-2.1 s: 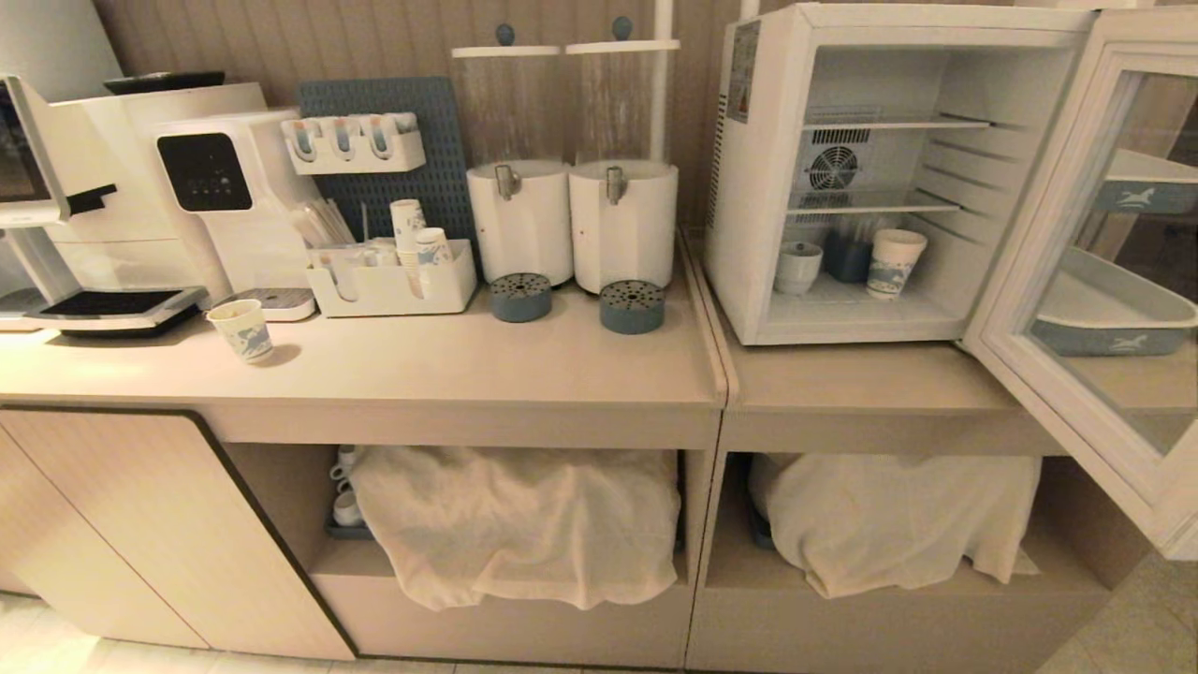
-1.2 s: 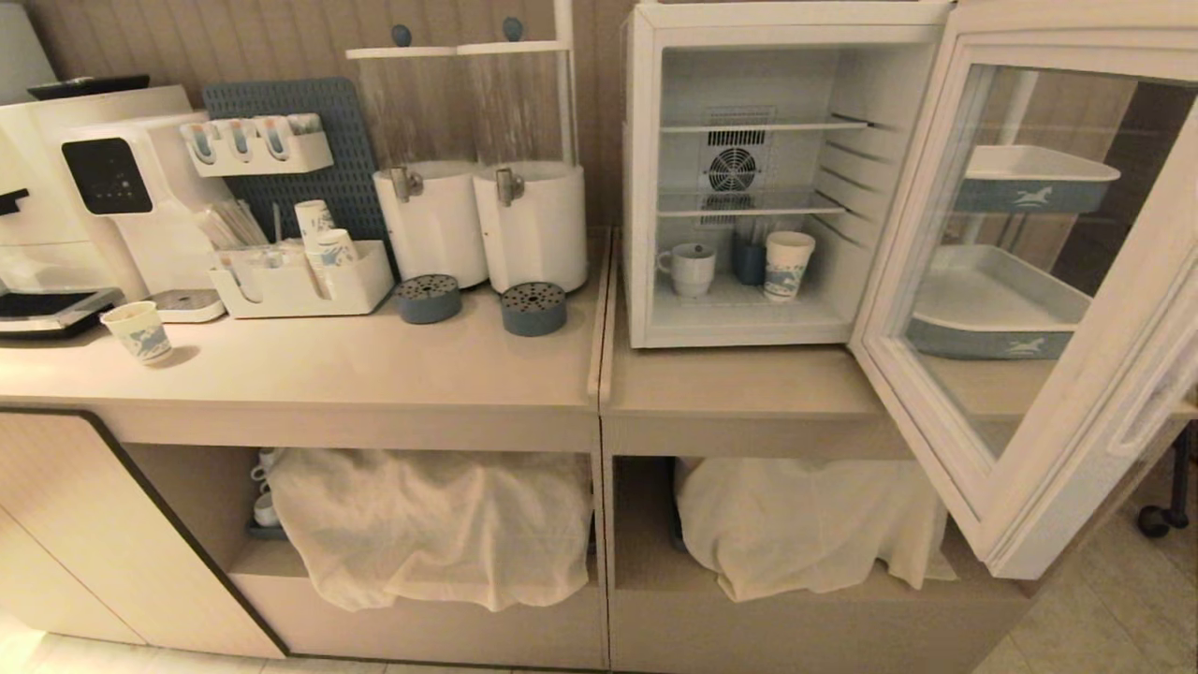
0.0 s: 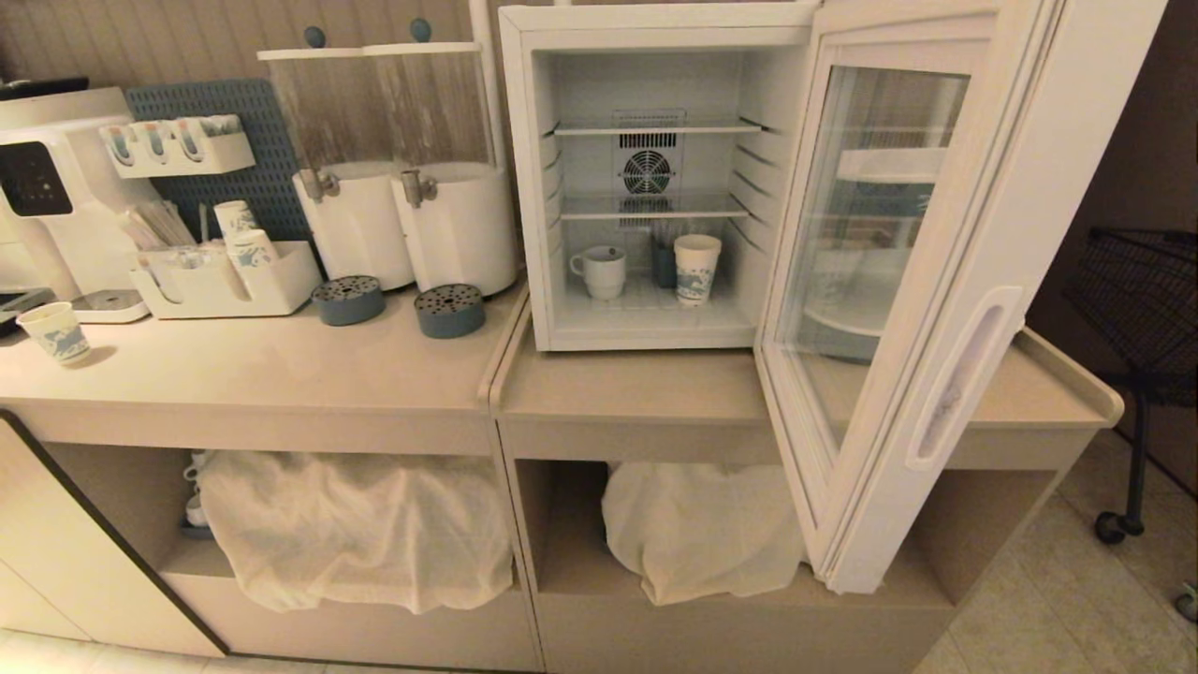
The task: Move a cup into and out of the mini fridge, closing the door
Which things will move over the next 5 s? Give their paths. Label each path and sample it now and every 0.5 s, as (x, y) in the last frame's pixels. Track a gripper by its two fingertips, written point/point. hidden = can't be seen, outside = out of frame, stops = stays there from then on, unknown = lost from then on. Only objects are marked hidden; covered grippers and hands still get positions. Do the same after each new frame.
white mini fridge door with glass window: (932, 273) (965, 289) (968, 290) (968, 290) (968, 290) (955, 290) (877, 280) (713, 236) (674, 203) (675, 195) (676, 193)
robot's right gripper: outside outside outside outside (1118, 251)/(1119, 252) (1025, 300)/(1024, 300) (876, 302)/(875, 302) (724, 237)/(725, 237) (692, 230)/(694, 230) (687, 254)/(689, 254) (733, 254)/(735, 254)

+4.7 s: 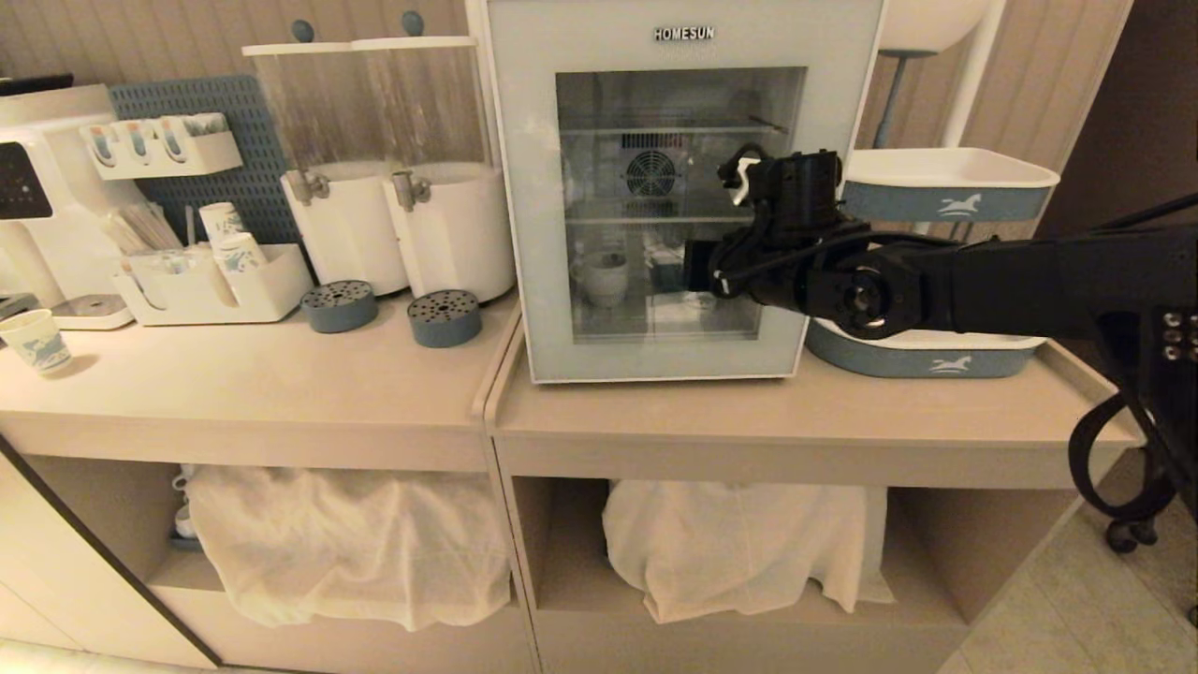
robot's right gripper: (690, 262)/(691, 262) (792, 232)/(793, 232) (1126, 197)/(1129, 197) (1134, 210)/(1134, 211) outside outside outside stops

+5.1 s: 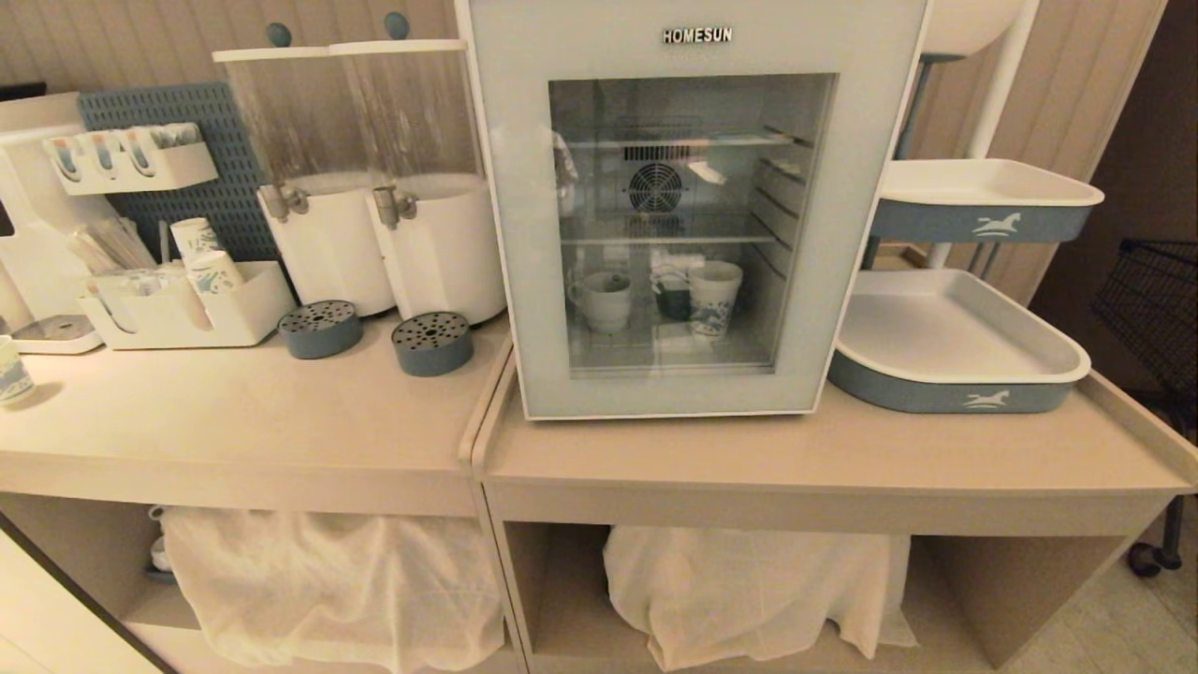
robot's left gripper: outside outside outside outside outside outside (201, 88)/(204, 87) (347, 169)/(347, 169) (413, 223)/(399, 227) (482, 253)/(465, 266) (492, 256)/(487, 274)

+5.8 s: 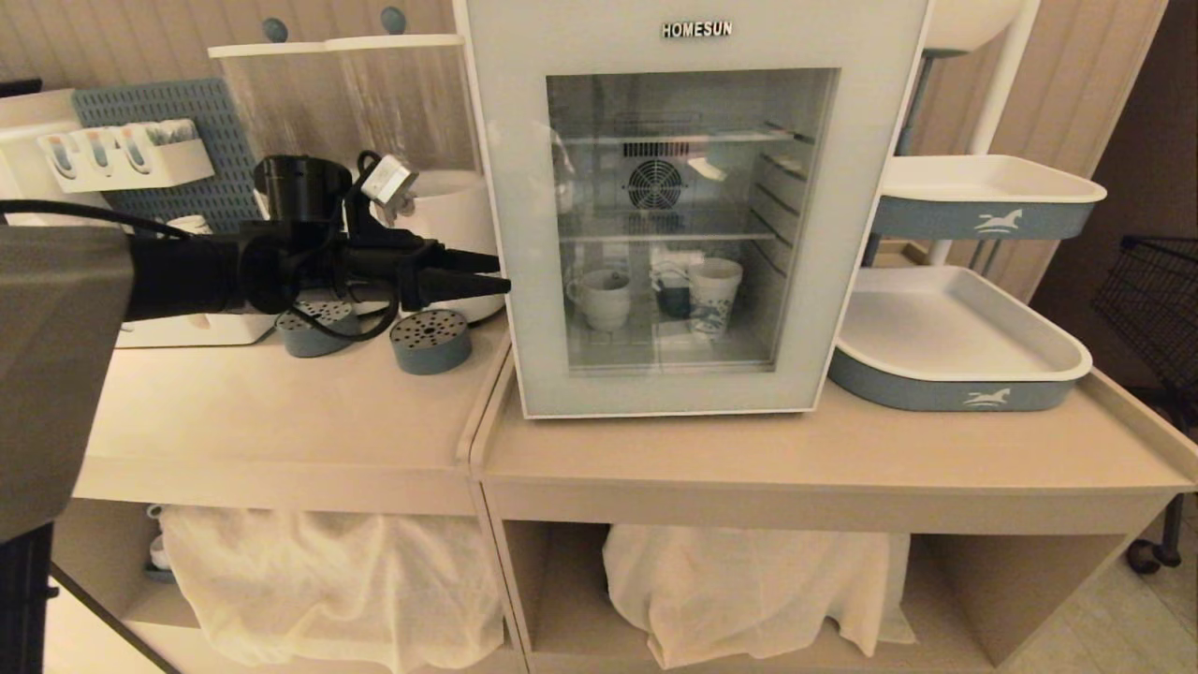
white mini fridge door with glass window: (685, 208) (691, 213) (696, 219) (728, 242) (777, 275) (801, 290) (808, 292) (814, 294) (816, 294) (909, 310) (1006, 327)
robot's left gripper: (509, 260)/(507, 281) (514, 266)/(511, 288) (530, 283)/(523, 307) (584, 334)/(565, 381) (647, 424)/(630, 558) (700, 636)/outside (706, 510)/outside (685, 415)/(729, 570) (717, 391)/(769, 513) (789, 433)/(869, 577) (952, 573)/outside

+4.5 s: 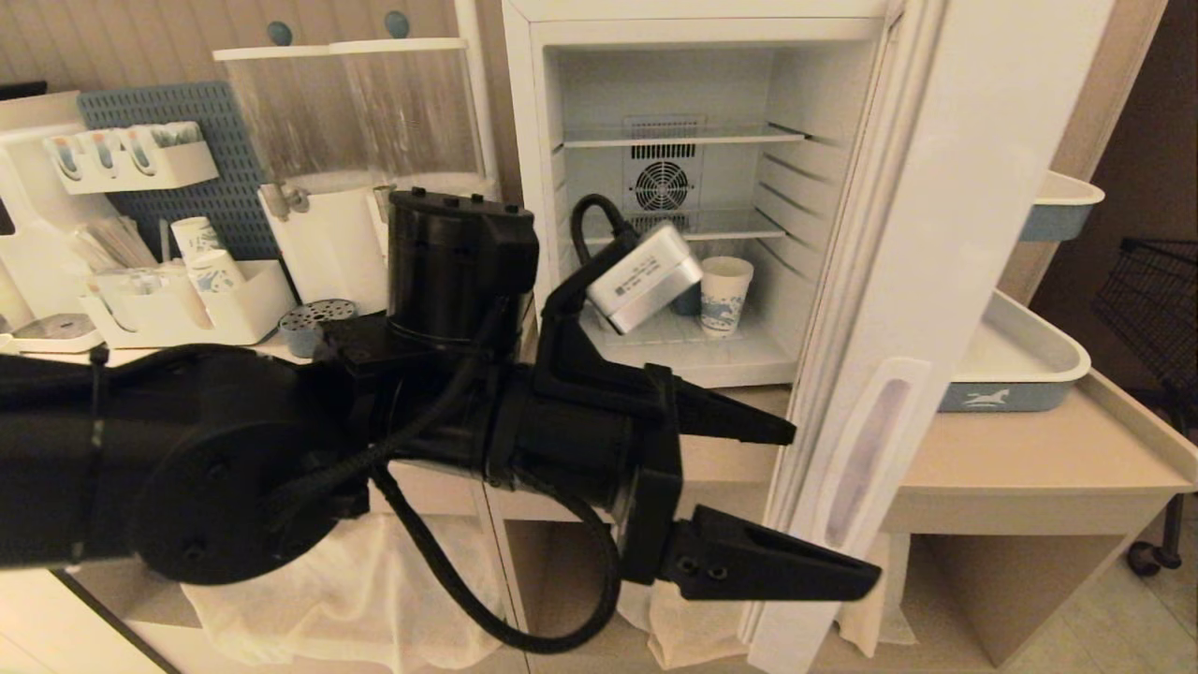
white mini fridge door with glass window: (915, 311) (1012, 328) (1033, 331) (1034, 331) (1035, 331) (1035, 331) (1035, 331) (1027, 325) (1018, 319) (1009, 309) (997, 293)
robot's left gripper: (802, 440)/(890, 593) (958, 582)/outside (653, 401)/(779, 519) (356, 273)/(430, 288) (267, 254)/(272, 256) outside outside outside outside stops

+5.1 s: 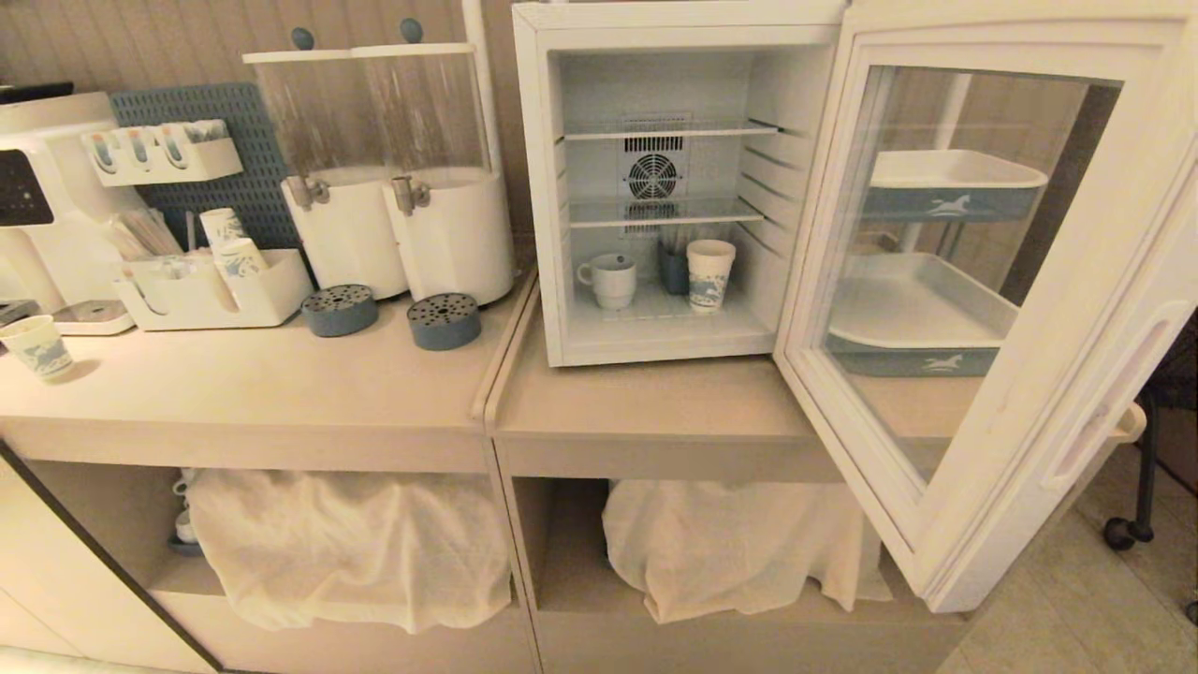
white mini fridge door with glass window: (994, 288) (1038, 284) (1079, 279) (1104, 271) (1121, 278) (1142, 319) (1156, 359) (1159, 371) stops
robot's right gripper: outside outside outside outside outside outside outside outside outside (1034, 325)/(1035, 324) (915, 386)/(916, 385)

